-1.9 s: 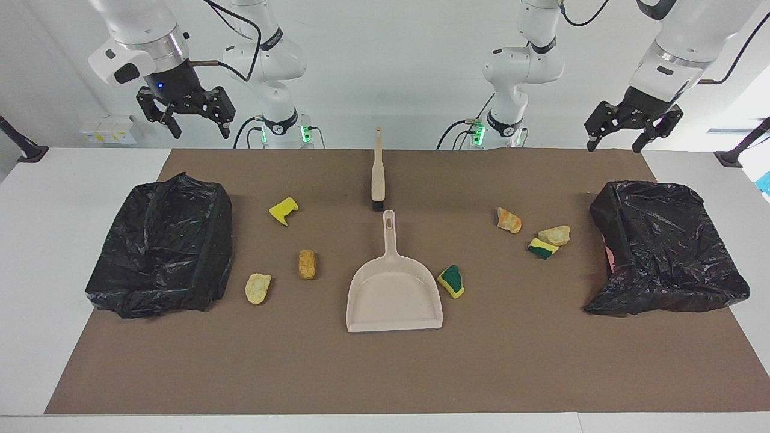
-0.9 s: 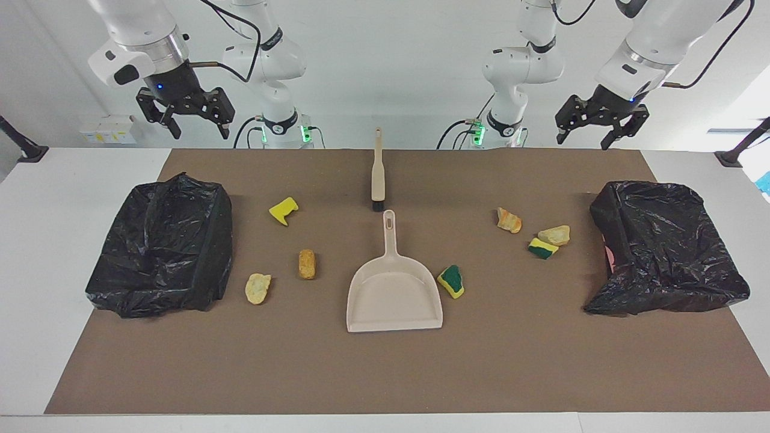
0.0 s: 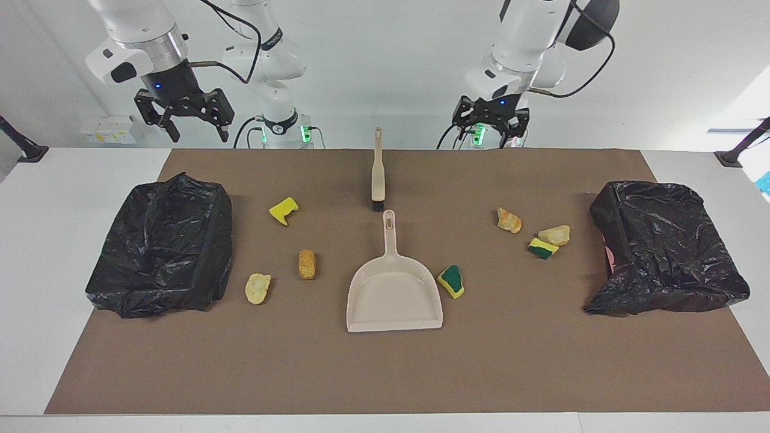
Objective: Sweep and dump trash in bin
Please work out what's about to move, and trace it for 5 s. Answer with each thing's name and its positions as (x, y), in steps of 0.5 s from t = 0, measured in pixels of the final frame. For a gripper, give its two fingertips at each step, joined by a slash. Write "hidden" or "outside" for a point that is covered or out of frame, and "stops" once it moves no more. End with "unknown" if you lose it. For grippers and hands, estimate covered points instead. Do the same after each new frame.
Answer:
beige dustpan: (393, 289) (393, 289) (393, 289) (393, 289) (393, 289) (397, 292) (384, 309) (383, 302) (380, 285) (379, 274) (384, 273)
beige hand brush: (378, 176) (378, 176) (378, 176) hidden hidden hidden (414, 192) (475, 216) (545, 233) (564, 230) (541, 229)
robot's left gripper: (424, 134)/(459, 140) (383, 130)/(415, 136) (368, 133)/(396, 139) (363, 149)/(389, 154) (366, 153)/(385, 156) (379, 157)/(387, 158) (406, 173)/(414, 172) (460, 194)/(468, 191) (523, 213)/(530, 208) (544, 202)/(552, 198) (518, 205)/(526, 203)
robot's right gripper: (191, 151)/(236, 150) (262, 191)/(305, 189) (335, 232)/(373, 230) (367, 235)/(397, 233) (376, 235)/(399, 233) (381, 237)/(392, 236) (351, 256)/(362, 251) (328, 266)/(336, 258) (320, 268)/(324, 258) (321, 274)/(321, 263) (325, 275)/(325, 264)

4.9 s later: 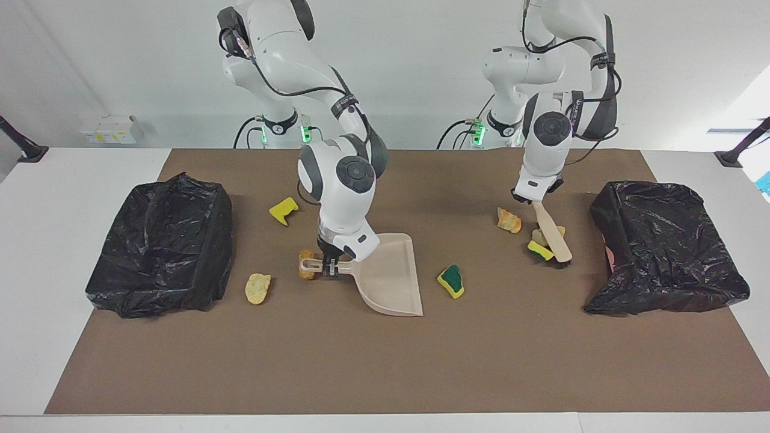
beige hand brush: (549, 229) (496, 229) (489, 224) (498, 198) (493, 204) (478, 226) (469, 239) (395, 230) (427, 238) (450, 253) (422, 244)
green and yellow sponge piece: (451, 281) (451, 281) (451, 281) (451, 281) (451, 281) (445, 284) (440, 286) (387, 300) (386, 301) stops
small green and yellow sponge piece: (540, 251) (488, 265) (475, 268) (475, 268) (475, 268) (468, 278) (463, 285) (430, 297) (430, 297) (430, 299) (414, 305)
striped orange croissant piece: (509, 220) (504, 218) (503, 218) (503, 218) (493, 231) (474, 251) (463, 263) (393, 272) stops
pale bread chunk: (549, 236) (486, 242) (472, 243) (472, 243) (471, 243) (456, 248) (446, 251) (372, 262) stops
robot's left gripper: (525, 204)/(533, 201) (471, 205)/(479, 203) (471, 188)/(477, 183) (472, 172)/(478, 167) (463, 190)/(469, 186) (456, 205)/(463, 204) (428, 216)/(435, 215) (381, 203)/(389, 204) (414, 212)/(422, 211) (443, 231)/(452, 230) (414, 218)/(422, 218)

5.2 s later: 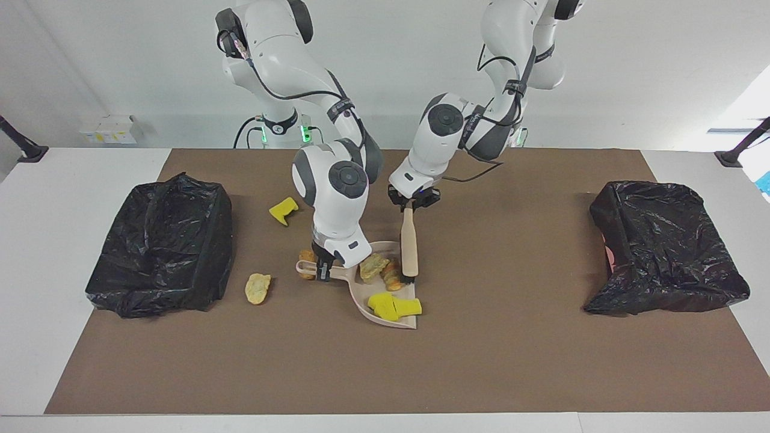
beige dustpan: (378, 283) (377, 283) (367, 281) (336, 253) (295, 235) (190, 208) (139, 207) (130, 210) (124, 205) (112, 191) (128, 184)
beige hand brush: (408, 238) (399, 230) (447, 209) (424, 191) (410, 188) (400, 188) stops
green and yellow sponge piece: (383, 306) (382, 305) (371, 304) (342, 277) (299, 259) (182, 232) (128, 228) (125, 231) (145, 228) (152, 222) (151, 220)
small green and yellow sponge piece: (407, 307) (406, 307) (397, 305) (368, 275) (324, 257) (207, 231) (159, 228) (169, 235) stops
striped orange croissant piece: (392, 275) (390, 274) (382, 270) (353, 242) (314, 224) (211, 198) (162, 199) (157, 206) (177, 203) (182, 188) (182, 188)
pale bread chunk: (373, 266) (370, 266) (359, 264) (329, 238) (290, 220) (186, 192) (137, 190) (136, 193) (173, 205) (189, 216) (189, 216)
robot's left gripper: (402, 211)/(410, 212) (406, 209)/(415, 209) (434, 180)/(442, 178) (407, 166)/(415, 165) (390, 164)/(398, 164) (392, 173)/(415, 171) (412, 189)/(441, 189) (462, 201)/(494, 201) (524, 194)/(558, 195) (555, 181)/(593, 181) (564, 179)/(603, 179)
robot's right gripper: (320, 278)/(321, 267) (320, 278)/(322, 267) (309, 278)/(311, 267) (274, 256)/(275, 245) (199, 219)/(202, 208) (113, 198)/(120, 188) (57, 190)/(64, 181) (50, 183)/(58, 174) (55, 169)/(62, 159) (48, 150)/(54, 139) (44, 122)/(52, 113)

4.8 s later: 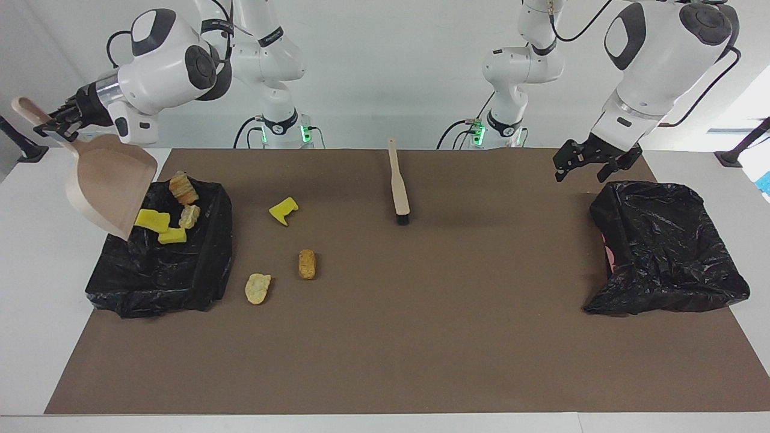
beige dustpan: (106, 179) (155, 191) (207, 205) (273, 242) (335, 283) (386, 304) (400, 315) (406, 319) stops
robot's left gripper: (560, 179)/(599, 179) (579, 176)/(617, 175) (584, 166)/(623, 165) (590, 162)/(629, 160) (590, 156)/(630, 155) (593, 157)/(633, 156) (590, 157)/(630, 156) (587, 157)/(626, 156) (583, 157)/(623, 156) (586, 156)/(626, 155) (592, 156)/(631, 154)
robot's right gripper: (40, 132)/(48, 122) (73, 123)/(81, 114) (150, 152)/(160, 146) (227, 181)/(240, 177) (305, 221)/(318, 219) (375, 240)/(387, 239) (395, 255)/(406, 256) (400, 260)/(411, 260) (397, 261)/(409, 260) (389, 251)/(411, 250) (369, 196)/(395, 196)

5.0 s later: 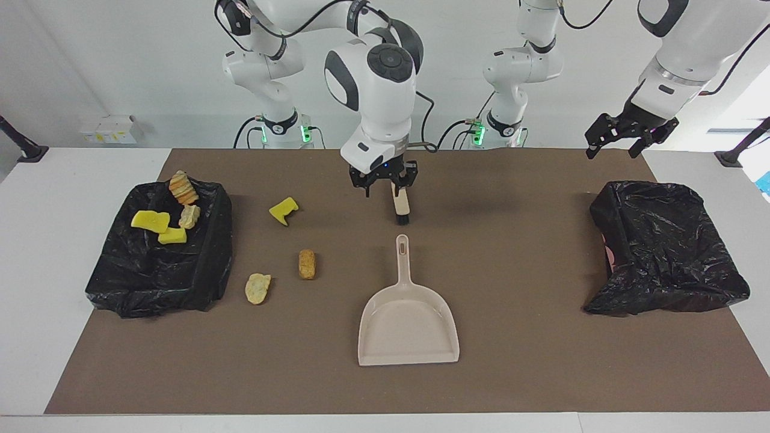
beige dustpan: (407, 320) (407, 320) (407, 320) (407, 320) (407, 320) (407, 320) (407, 320) (409, 320) (431, 314) (431, 300) (425, 281)
beige hand brush: (398, 186) (398, 186) (398, 186) (398, 186) (398, 186) (398, 186) hidden (372, 180) (333, 184) (285, 189) (266, 185)
robot's left gripper: (592, 156)/(631, 154) (592, 156)/(631, 154) (582, 162)/(624, 162) (523, 197)/(564, 203) (449, 234)/(487, 238) (404, 248)/(440, 249) (387, 263)/(421, 261) (399, 270)/(410, 270) (431, 262)/(443, 263) (454, 251)/(464, 256) (460, 243)/(467, 252)
robot's right gripper: (369, 195)/(395, 194) (368, 163)/(397, 162) (371, 154)/(401, 152) (378, 156)/(406, 153) (380, 158)/(407, 156) (383, 158)/(404, 157) (390, 156)/(398, 156) (377, 152)/(384, 153) (339, 151)/(347, 152) (308, 155)/(315, 159) (292, 155)/(298, 160)

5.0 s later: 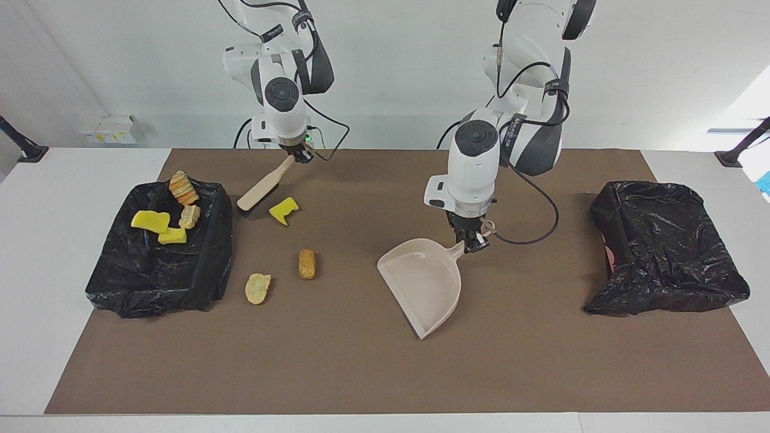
beige dustpan: (425, 280) (408, 259) (396, 244) (395, 244) (396, 243) (396, 242) (394, 245) stops
beige hand brush: (266, 185) (285, 206) (301, 227) (317, 238) (348, 213) (357, 209) (323, 232) (265, 256) (226, 273) (270, 270) (346, 241)
notched yellow sponge piece: (283, 210) (299, 228) (316, 243) (337, 245) (365, 227) (379, 223) (376, 232) stops
golden brown nugget: (307, 263) (307, 263) (311, 266) (325, 273) (340, 271) (340, 271) (340, 271) (340, 271) (340, 271) (340, 271) (377, 264)
pale yellow oval bread piece: (257, 287) (257, 287) (257, 287) (257, 287) (257, 287) (257, 287) (257, 287) (257, 287) (257, 287) (289, 281) (358, 246)
robot's left gripper: (460, 243)/(467, 251) (440, 228)/(444, 237) (433, 220)/(436, 228) stops
robot's right gripper: (293, 155)/(299, 160) (310, 165)/(317, 169) (315, 193)/(323, 195) (320, 198)/(328, 198) (336, 173)/(344, 171) (342, 170)/(350, 167) (322, 187)/(331, 185) (261, 214)/(271, 215) (232, 226)/(242, 227) (263, 228)/(272, 228) (329, 202)/(337, 200)

